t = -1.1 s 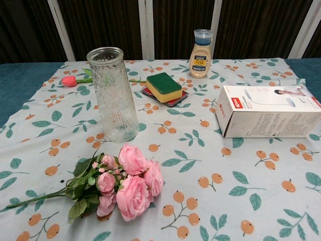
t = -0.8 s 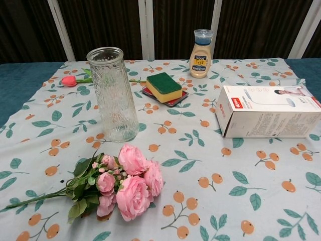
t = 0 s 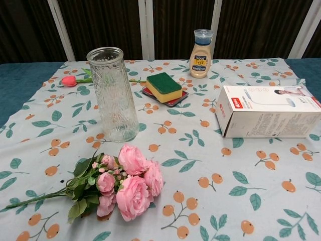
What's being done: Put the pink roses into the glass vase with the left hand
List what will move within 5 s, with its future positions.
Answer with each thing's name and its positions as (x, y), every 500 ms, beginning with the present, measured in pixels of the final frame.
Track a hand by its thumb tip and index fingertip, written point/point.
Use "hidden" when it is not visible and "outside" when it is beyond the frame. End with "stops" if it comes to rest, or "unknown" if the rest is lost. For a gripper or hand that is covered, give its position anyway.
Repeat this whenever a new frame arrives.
pink rose bouquet: (109, 185) (109, 185) (109, 185) (109, 185) (110, 185) (110, 190) (105, 196) (102, 180) (108, 131) (116, 53) (123, 8)
left robot hand: outside outside (18, 181)/(41, 111) (61, 202)/(87, 132) (88, 212)/(111, 142) (105, 221)/(125, 151) (109, 214)/(124, 157) (110, 191)/(121, 141) (116, 142)/(121, 84) (125, 93)/(123, 23) outside

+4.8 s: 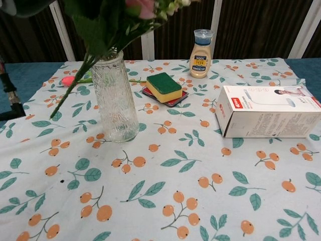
pink rose bouquet: (118, 13) (131, 0) (130, 0) (137, 0) (149, 0) (142, 0) (128, 2) (116, 9) (104, 18) (90, 28) (88, 31)
left robot hand: outside outside outside outside outside outside outside outside (98, 3)/(90, 0) (55, 17)/(61, 18) outside

